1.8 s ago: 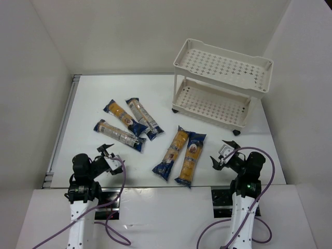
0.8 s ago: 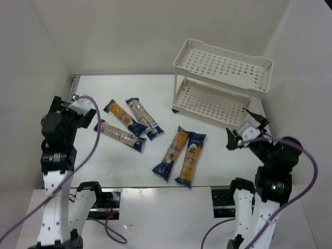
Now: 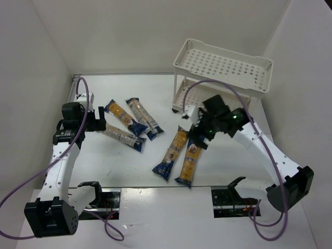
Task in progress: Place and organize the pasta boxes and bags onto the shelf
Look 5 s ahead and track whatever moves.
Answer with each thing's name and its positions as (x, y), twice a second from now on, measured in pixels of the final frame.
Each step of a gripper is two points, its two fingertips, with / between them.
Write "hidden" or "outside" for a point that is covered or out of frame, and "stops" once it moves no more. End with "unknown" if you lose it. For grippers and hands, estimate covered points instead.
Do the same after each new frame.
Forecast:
blue and yellow spaghetti bag: (191, 159) (191, 159) (191, 159) (192, 159) (192, 147) (192, 100) (193, 63) hidden (227, 49) (222, 59) (222, 59)
robot's left gripper: (86, 121)/(105, 121) (90, 128)/(107, 123) (95, 135)/(109, 126) (95, 136)/(108, 127) (94, 134)/(108, 125) (93, 127)/(106, 118) (89, 123)/(104, 115) stops
robot's right gripper: (197, 143)/(205, 127) (184, 141)/(200, 138) (187, 150)/(204, 154) (188, 153)/(197, 156) (191, 143)/(197, 143) (187, 104)/(193, 101) (219, 9)/(231, 4) (215, 32)/(220, 25) (223, 40)/(235, 24) (234, 18)/(259, 4) (172, 73)/(186, 52)

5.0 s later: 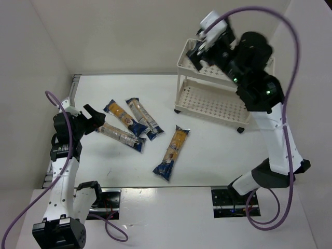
blue and yellow spaghetti bag: (172, 153) (172, 153) (172, 153) (169, 150) (167, 147) (156, 111) (219, 46) (221, 55) (218, 68) stops
robot's left gripper: (89, 122)/(104, 114) (88, 125)/(102, 116) (88, 126)/(102, 117) (88, 127)/(102, 118) (85, 126)/(99, 117) (84, 124)/(98, 115) (85, 124)/(99, 115) (86, 123)/(100, 114) (86, 124)/(100, 115) (86, 125)/(100, 115) (88, 132)/(100, 121)
robot's right gripper: (184, 50)/(204, 29) (184, 158)/(176, 142) (176, 160)/(166, 146) (175, 155)/(163, 143) (169, 152)/(166, 147) (154, 115)/(155, 107) (214, 42)/(221, 35) (219, 57)/(224, 49) (218, 49)/(232, 32) (141, 64)/(155, 49) (135, 115)/(145, 104)

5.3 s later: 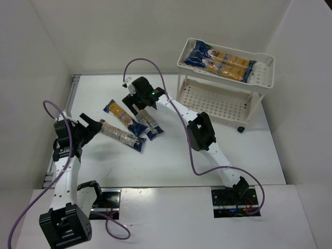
spaghetti bag with white label: (145, 119) (143, 117) (140, 108) (175, 62) (235, 21) (229, 45) (225, 57) stops
robot's left gripper: (89, 135)/(101, 123) (89, 135)/(101, 123) (89, 135)/(101, 123) (88, 132)/(99, 121) (88, 132)/(100, 121) (89, 132)/(101, 121) (89, 132)/(101, 121) (87, 132)/(99, 121) (91, 136)/(101, 123) (96, 142)/(108, 129) (86, 130)/(101, 122)
robot's right gripper: (132, 111)/(143, 100) (137, 121)/(147, 111) (141, 115)/(144, 111) (143, 50)/(147, 43) (247, 23)/(251, 16) (223, 51)/(228, 39) (226, 40)/(237, 22) (152, 73)/(164, 57) (123, 112)/(133, 100) (115, 112)/(125, 101) (120, 124)/(128, 116)

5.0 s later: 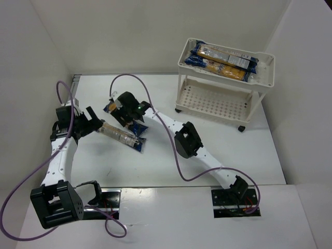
blue and yellow spaghetti bag: (126, 118) (127, 120) (153, 122) (196, 118) (213, 105) (210, 98) (211, 100) (213, 102) stops
spaghetti bag with white label: (120, 135) (120, 135) (120, 135) (120, 135) (120, 135) (120, 135) (120, 135) (120, 135) (120, 135) (125, 130) (152, 123)
robot's left gripper: (86, 131)/(102, 122) (85, 126)/(102, 123) (79, 123)/(96, 131) (99, 113)/(110, 128) (107, 113)/(114, 130) (110, 118)/(115, 135) (115, 124)/(116, 141) (120, 130)/(118, 147) (121, 128)/(119, 144) (121, 130)/(120, 137) (147, 122)/(147, 129)
robot's right gripper: (120, 123)/(129, 113) (122, 122)/(126, 117) (150, 121)/(153, 115) (203, 121)/(204, 114) (209, 108)/(210, 102) (208, 100)/(209, 94) (211, 97)/(217, 81) (201, 108)/(206, 91) (195, 117)/(200, 99) (193, 117)/(198, 100) (202, 88)/(217, 76)

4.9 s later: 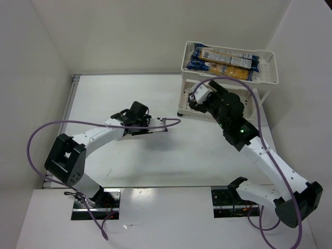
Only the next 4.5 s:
spaghetti bag with white label: (141, 123) (193, 119) (213, 107) (222, 94) (218, 92) stops
robot's left gripper: (139, 123)/(140, 130) (192, 117)/(191, 125) (216, 105)/(214, 111) (222, 88)/(221, 96) (217, 79)/(216, 94) (215, 100)/(214, 119) (162, 127)/(165, 146) (101, 115)/(118, 126) (78, 123)/(98, 125) (73, 124)/(94, 124)
robot's right gripper: (198, 95)/(210, 82) (229, 71)/(251, 63) (264, 67)/(293, 66) (262, 72)/(290, 70) (258, 75)/(285, 72) (252, 78)/(278, 73) (257, 83)/(287, 83) (268, 106)/(294, 115) (233, 120)/(251, 127) (223, 139)/(238, 146)

